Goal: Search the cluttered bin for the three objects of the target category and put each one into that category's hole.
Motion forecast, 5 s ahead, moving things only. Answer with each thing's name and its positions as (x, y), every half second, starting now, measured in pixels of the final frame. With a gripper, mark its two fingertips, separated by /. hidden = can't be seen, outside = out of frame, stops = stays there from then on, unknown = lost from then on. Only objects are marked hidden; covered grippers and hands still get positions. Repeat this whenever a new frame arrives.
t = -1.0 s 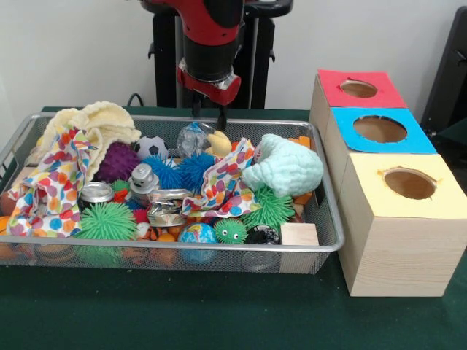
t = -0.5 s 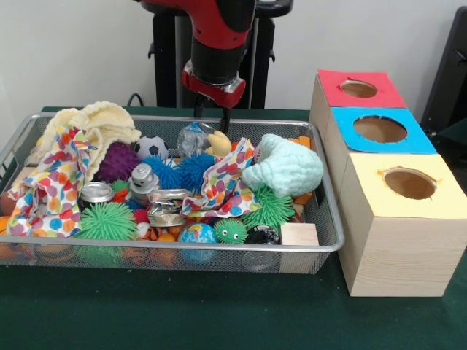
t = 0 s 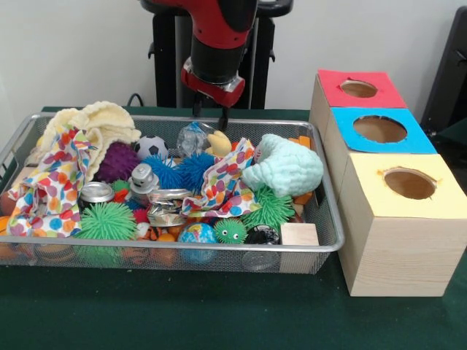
gripper: (213, 127)/(194, 117) (200, 108)/(182, 97) (192, 109)/(173, 97) (177, 129)/(157, 118) (176, 141)/(156, 131) (189, 137)/(169, 130) (204, 132)/(183, 126) (209, 140)/(188, 135) (213, 143)/(192, 138) (215, 140)/(193, 136) (208, 135)/(186, 131)

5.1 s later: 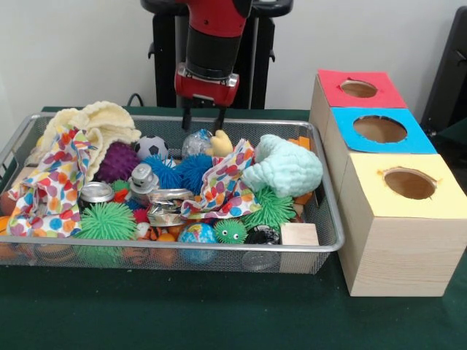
gripper: (208, 135)/(186, 131) (207, 134)/(184, 129) (202, 139)/(179, 136) (199, 148)/(176, 146) (211, 152)/(188, 151) (213, 145)/(189, 143) (196, 133)/(173, 128) (162, 134)/(142, 127) (126, 117)/(112, 108) (120, 86)/(111, 77) (168, 92)/(158, 84)

